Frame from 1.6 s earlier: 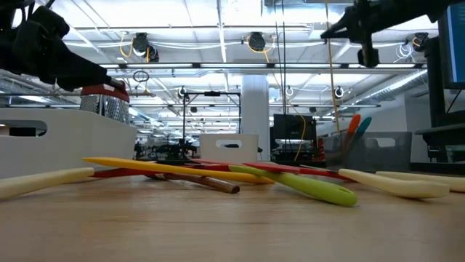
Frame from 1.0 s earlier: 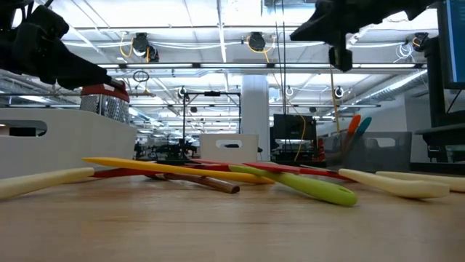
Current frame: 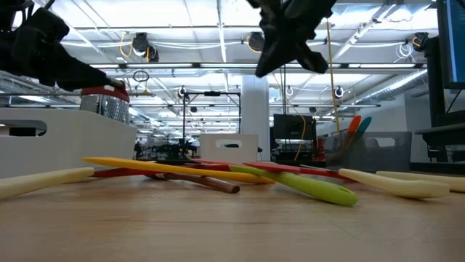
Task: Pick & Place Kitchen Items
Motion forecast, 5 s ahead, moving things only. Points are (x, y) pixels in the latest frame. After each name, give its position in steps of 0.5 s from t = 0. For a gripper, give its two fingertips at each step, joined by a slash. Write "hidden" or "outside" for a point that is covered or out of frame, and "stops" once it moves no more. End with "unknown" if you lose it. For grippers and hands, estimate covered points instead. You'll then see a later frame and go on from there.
robot's right gripper: (258, 78)/(258, 78) (268, 129)/(268, 129) (262, 128)/(262, 128) (261, 130)/(272, 135) (259, 137)/(276, 144) (258, 137)/(276, 145) (255, 148)/(276, 158) (261, 154)/(281, 162) (272, 187)/(295, 193) (285, 189)/(290, 190) (275, 178)/(278, 179)

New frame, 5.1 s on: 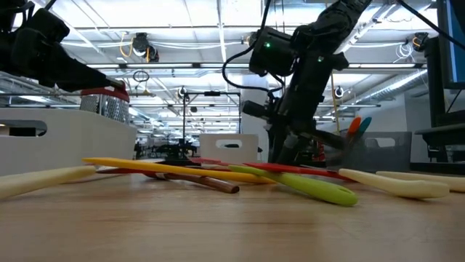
green silicone spatula: hidden hidden hidden (332, 42) (364, 39) (377, 41) (354, 65) (352, 102) (356, 115) (357, 120) (360, 125)
robot's right gripper: (271, 171)/(274, 171) (246, 128)/(247, 129) (260, 65)/(261, 66) (327, 42)/(327, 43) (359, 47)/(359, 47) (374, 53)/(374, 53) (349, 76)/(349, 76) (347, 109)/(347, 109) (352, 121)/(354, 122) (351, 121)/(354, 124) (349, 118)/(356, 123)

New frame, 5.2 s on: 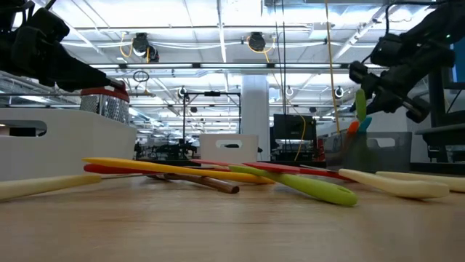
green silicone spatula: (362, 128) (364, 130) (365, 131) (365, 131) (366, 131) (366, 131) (367, 132) (369, 133) stops
robot's right gripper: (350, 111)/(355, 115) (337, 69)/(339, 73) (326, 3)/(326, 8) (314, 4)/(314, 10) (312, 6)/(311, 11) outside outside (236, 43)/(237, 46) (239, 86)/(241, 92) (241, 130)/(246, 133) (241, 139)/(245, 142)

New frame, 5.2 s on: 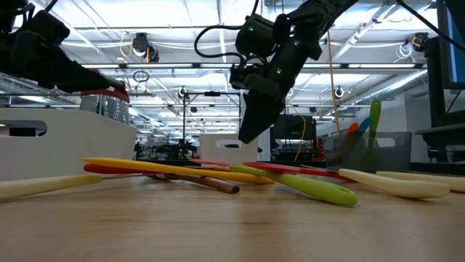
pink silicone spatula: (243, 165) (243, 165) (243, 166) (243, 166) (249, 155) (248, 120) (259, 54) (310, 44) (350, 50) (366, 76) (363, 98)
robot's right gripper: (241, 140)/(246, 143) (242, 148)/(247, 150) (244, 164)/(250, 164) (239, 180)/(246, 177) (242, 178)/(243, 178) (234, 124)/(235, 124) (245, 46)/(246, 48) (297, 32)/(298, 34) (347, 61)/(349, 62) (364, 90)/(367, 91) (356, 114)/(359, 115)

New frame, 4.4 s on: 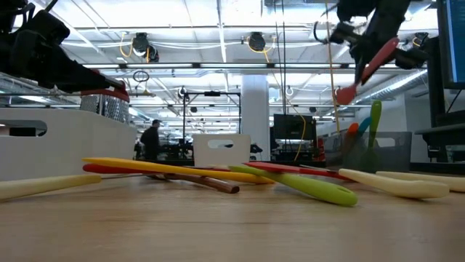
pink silicone spatula: (367, 72) (364, 94) (360, 115) (349, 137) stops
robot's right gripper: (360, 83)/(362, 84) (360, 110)/(362, 111) (355, 124)/(359, 125) (345, 124)/(354, 127) (342, 108)/(349, 112) (338, 81)/(338, 81) (321, 52)/(321, 52) (326, 37)/(326, 37) (350, 58)/(350, 58) (460, 86)/(460, 86) (439, 92)/(440, 92)

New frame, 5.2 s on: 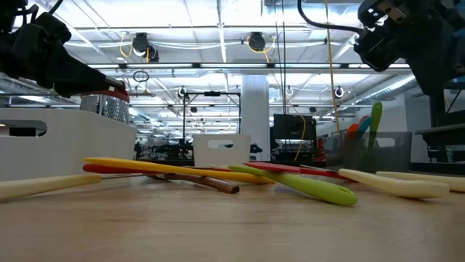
cream-handled knife: (403, 178) (403, 178) (403, 178) (403, 178) (403, 178) (403, 178) (403, 177) (404, 177) (405, 177) (407, 177) (403, 151)
robot's right gripper: (433, 93)/(433, 94) (409, 93)/(418, 99) (368, 98)/(389, 111) (341, 78)/(361, 97) (345, 90)/(368, 109) (379, 143)/(403, 152) (398, 182)/(421, 182) (388, 186)/(411, 186) (386, 185)/(403, 184) (394, 185)/(397, 185) (392, 163)/(395, 163)

